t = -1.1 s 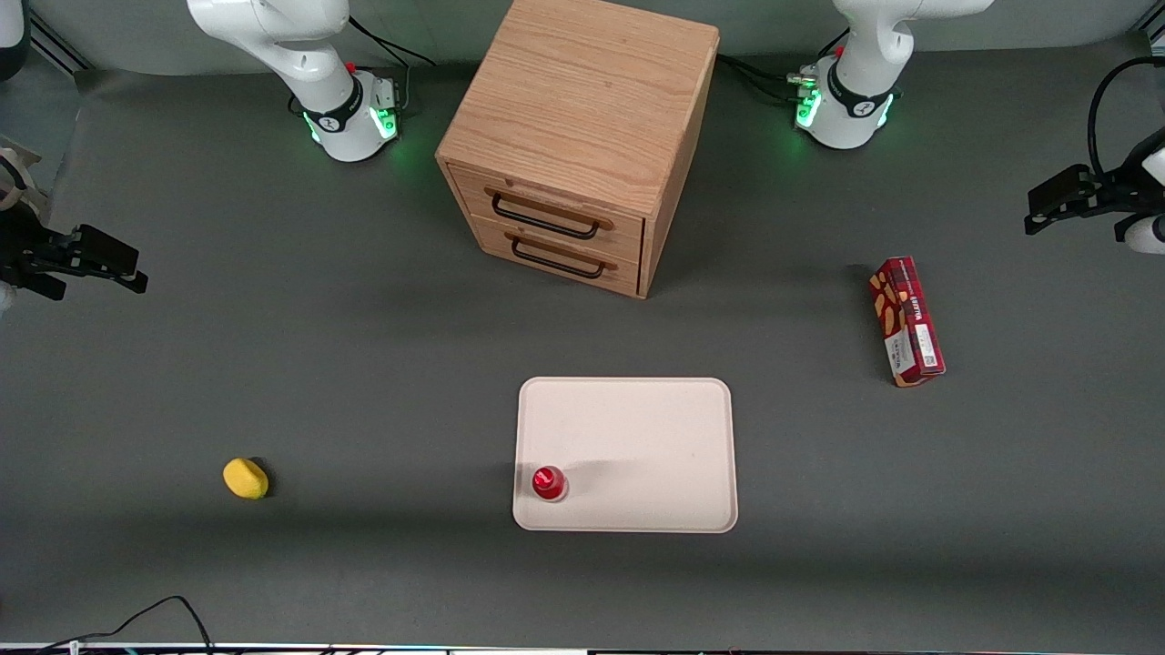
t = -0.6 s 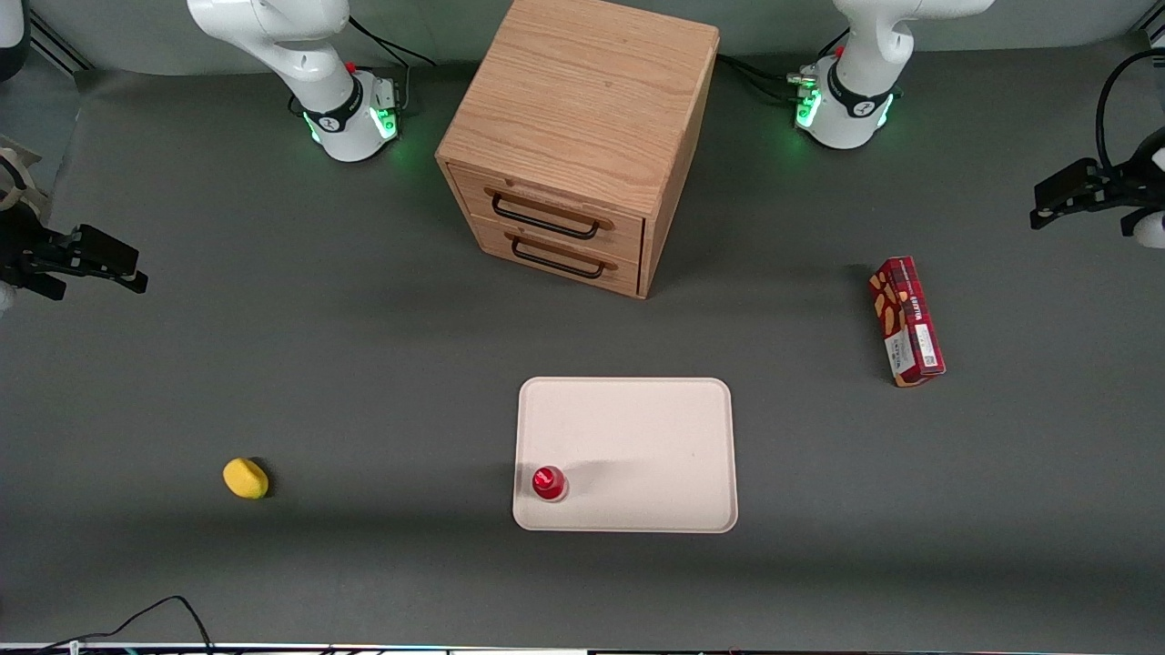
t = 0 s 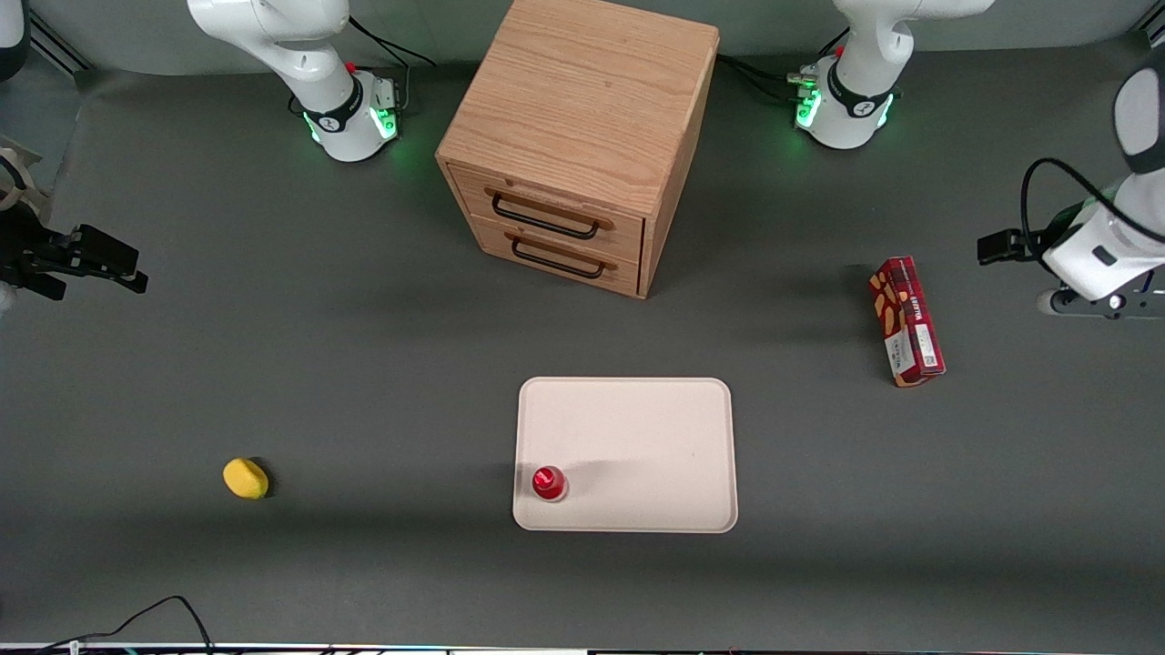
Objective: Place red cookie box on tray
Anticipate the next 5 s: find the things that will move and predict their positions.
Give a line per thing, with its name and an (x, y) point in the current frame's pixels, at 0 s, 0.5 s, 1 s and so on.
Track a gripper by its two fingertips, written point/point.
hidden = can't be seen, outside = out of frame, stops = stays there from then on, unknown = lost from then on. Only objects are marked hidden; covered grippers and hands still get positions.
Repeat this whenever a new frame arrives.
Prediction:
red cookie box: (906, 322) (906, 322) (906, 322) (906, 322) (906, 322) (906, 322) (911, 316) (965, 270) (1012, 221) (887, 251) (740, 308)
gripper: (985, 257)/(1056, 258) (964, 286)/(1023, 281) (920, 310)/(973, 298) (895, 339)/(947, 332) (894, 343)/(943, 337) (904, 344)/(928, 342) (910, 342)/(928, 340) (950, 307)/(972, 305) (1021, 249)/(1049, 247) (884, 289)/(911, 285) (741, 343)/(765, 337)

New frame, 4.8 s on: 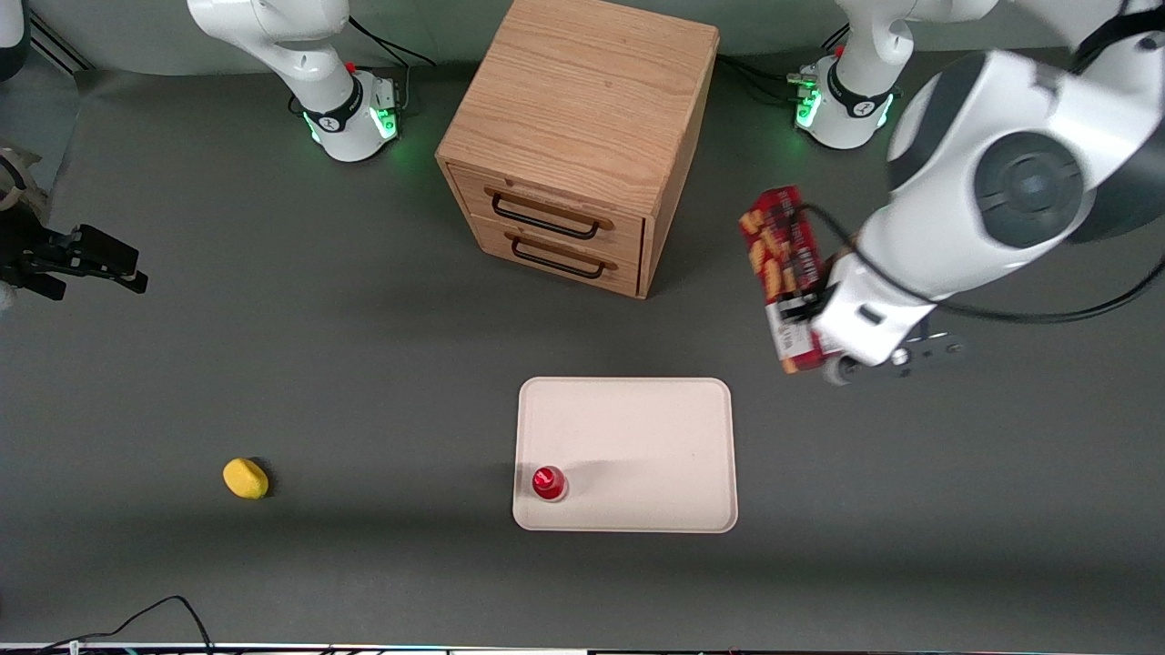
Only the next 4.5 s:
red cookie box: (790, 280) (682, 342) (653, 395) (675, 427) (683, 435) stops
gripper: (795, 317)/(820, 312) (690, 377)/(713, 370) (658, 430)/(678, 423) (674, 457)/(693, 451) (683, 463)/(702, 459) (687, 464)/(705, 461) (676, 468)/(725, 457) (674, 444)/(725, 428) (730, 391)/(792, 378) (877, 297)/(955, 295)

